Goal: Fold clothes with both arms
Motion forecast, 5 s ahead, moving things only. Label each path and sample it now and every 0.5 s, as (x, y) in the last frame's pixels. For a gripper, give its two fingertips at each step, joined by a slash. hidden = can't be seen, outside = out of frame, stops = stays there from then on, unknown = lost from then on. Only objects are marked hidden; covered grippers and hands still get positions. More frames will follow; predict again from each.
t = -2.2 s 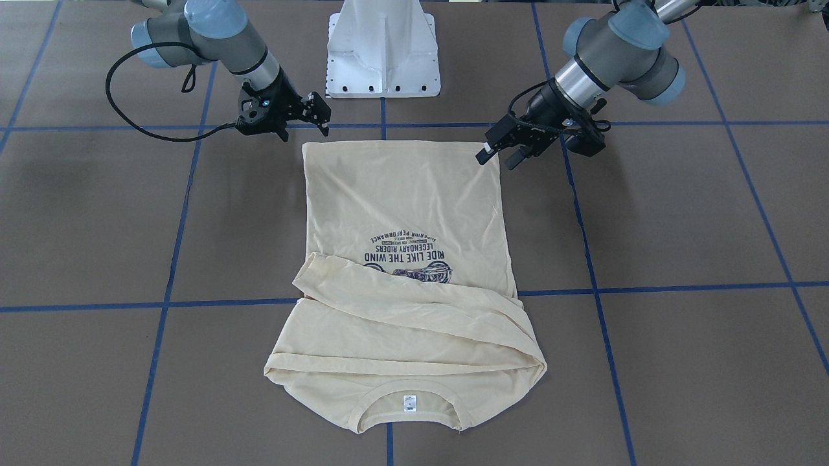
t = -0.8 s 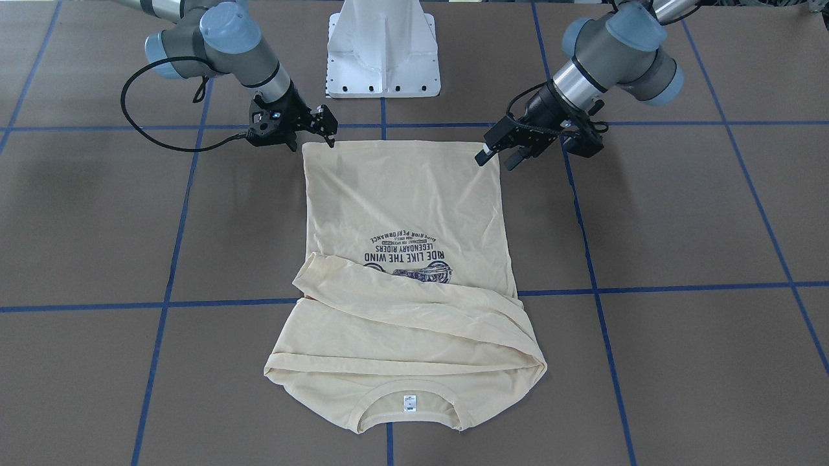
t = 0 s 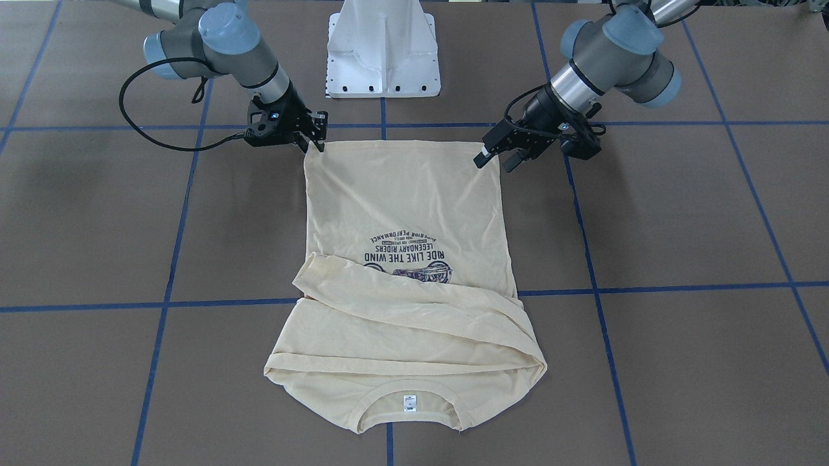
cream printed long-sleeve shirt: (405, 287) (405, 287) (405, 287) (405, 287) (405, 287) (405, 287) (405, 285) (400, 276) (388, 249) (383, 219) (380, 205)
robot's left gripper: (504, 171)/(477, 166) (502, 172)/(475, 168) (492, 162)/(466, 161) (506, 152)/(480, 153) (504, 148)/(479, 149) (497, 148)/(475, 149) (481, 149)/(478, 150) (475, 136)/(474, 136) (465, 122)/(465, 122) (459, 84)/(458, 84) (457, 59)/(456, 59)
robot's right gripper: (322, 150)/(310, 152) (317, 150)/(315, 151) (319, 149)/(317, 149) (319, 149)/(318, 149) (318, 149)/(317, 149) (316, 148)/(315, 148) (316, 147)/(315, 147) (301, 132)/(300, 133) (290, 109)/(289, 110) (288, 86)/(286, 87) (286, 72)/(285, 73)

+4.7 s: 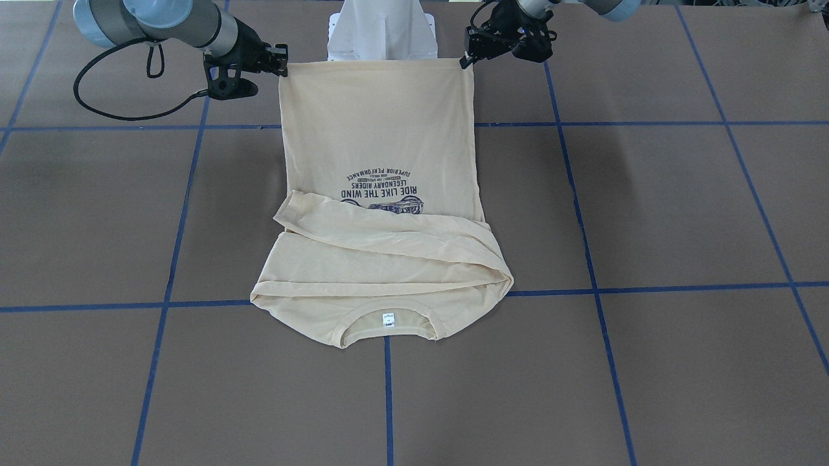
cream printed long-sleeve shirt: (381, 206) (380, 205) (380, 223) (381, 243) (383, 256) stops
robot's left gripper: (462, 69)/(461, 69) (451, 58)/(450, 58) (461, 85)/(461, 85) (471, 154)/(470, 154) (484, 196)/(483, 196) (505, 205)/(504, 205) (502, 240)/(501, 240) (484, 262)/(483, 263) (481, 265)/(480, 265) (484, 265)/(477, 267) (506, 266)/(478, 276)
robot's right gripper: (286, 74)/(285, 75) (283, 83)/(282, 83) (283, 123)/(281, 123) (268, 185)/(266, 185) (272, 231)/(271, 231) (272, 245)/(270, 244) (270, 263)/(268, 263) (270, 280)/(269, 280) (269, 299)/(268, 299) (278, 309)/(265, 307) (285, 311)/(245, 303)

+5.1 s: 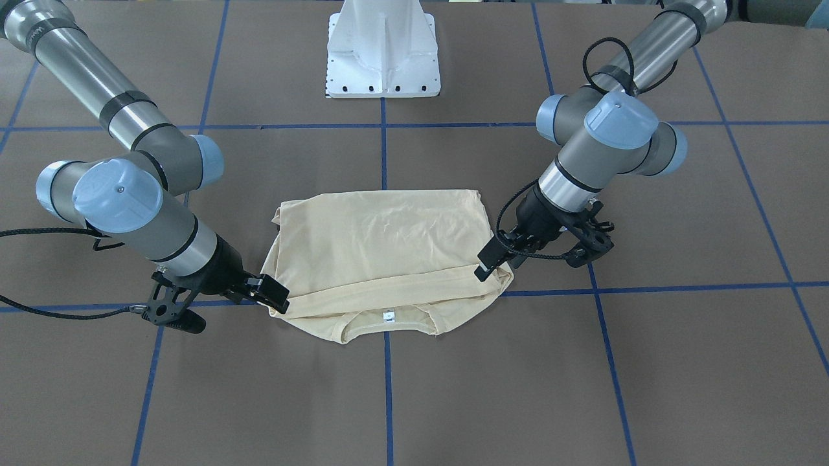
cream printed long-sleeve shirt: (382, 260) (382, 260) (382, 260) (383, 260) (382, 259) (368, 248) (355, 237) (341, 217) (330, 197) stops
robot's left gripper: (511, 266)/(479, 277) (508, 264)/(477, 274) (505, 261)/(474, 271) (508, 261)/(477, 272) (509, 261)/(478, 272) (508, 261)/(477, 271) (508, 259)/(476, 268) (509, 251)/(478, 260) (500, 239)/(469, 246) (467, 222)/(435, 228) (456, 230)/(423, 237)
robot's right gripper: (285, 309)/(244, 300) (282, 302)/(241, 295) (278, 301)/(240, 294) (281, 297)/(251, 292) (271, 295)/(268, 294) (265, 276)/(263, 276) (245, 216)/(243, 216) (256, 139)/(254, 139) (267, 110)/(259, 111) (268, 128)/(234, 135) (274, 141)/(237, 150)

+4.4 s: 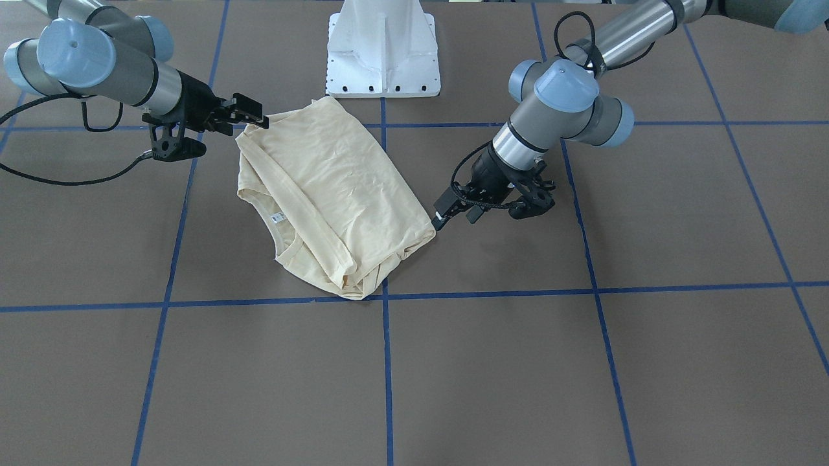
cream printed long-sleeve shirt: (330, 197) (330, 197) (330, 197) (330, 197) (335, 202) (341, 208) (360, 229) (384, 254) (392, 265) (399, 274) (399, 274)
robot's left gripper: (469, 222)/(437, 228) (457, 230)/(425, 236) (446, 227)/(414, 233) (435, 227)/(406, 232) (426, 231)/(409, 234) (428, 246)/(427, 246) (455, 276)/(455, 276) (464, 327)/(463, 327) (473, 357)/(473, 357) (486, 352)/(460, 359) (520, 298)/(484, 300)
robot's right gripper: (268, 125)/(236, 132) (274, 140)/(237, 149) (273, 143)/(236, 152) (270, 145)/(232, 154) (268, 146)/(231, 155) (267, 147)/(230, 156) (264, 150)/(227, 158) (260, 153)/(222, 162) (258, 161)/(220, 169) (277, 164)/(238, 174) (314, 174)/(271, 186)

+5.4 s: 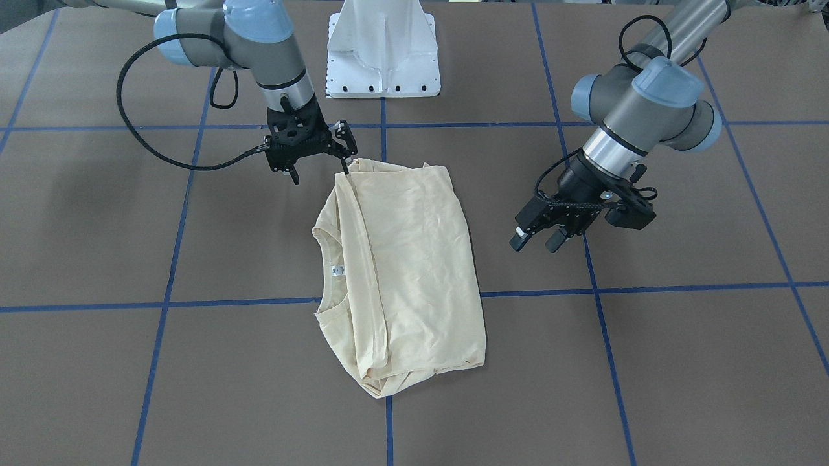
robot's left gripper: (547, 251)/(514, 249) (557, 239)/(525, 236) (557, 238)/(524, 236) (554, 239)/(522, 237) (550, 239)/(518, 238) (544, 236)/(512, 234) stops
robot's right gripper: (346, 173)/(301, 183) (364, 181)/(321, 192) (357, 183)/(318, 194) (352, 188)/(313, 199) (338, 201)/(297, 211) (299, 218)/(255, 228) (327, 226)/(281, 239) (380, 265)/(338, 280) (378, 280)/(352, 290) (372, 283)/(352, 291) (360, 288)/(360, 288)

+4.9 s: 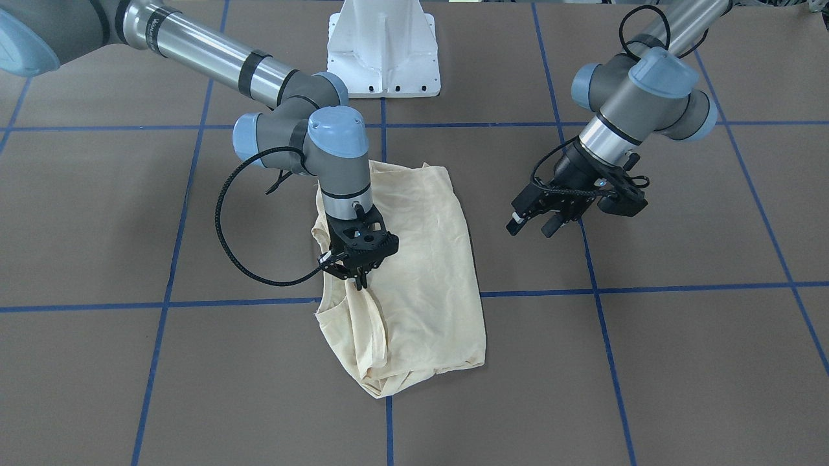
cream printed long-sleeve shirt: (399, 274) (392, 276) (385, 278) (379, 280) stops
robot's right gripper: (363, 287)/(358, 289) (354, 291)/(354, 291) (300, 301)/(299, 302) (300, 301)/(272, 309) (339, 310)/(288, 326) (358, 333)/(308, 347) (354, 336)/(306, 350) (350, 338)/(302, 352) (333, 350)/(283, 363) (287, 376)/(233, 390) (264, 388)/(206, 406)

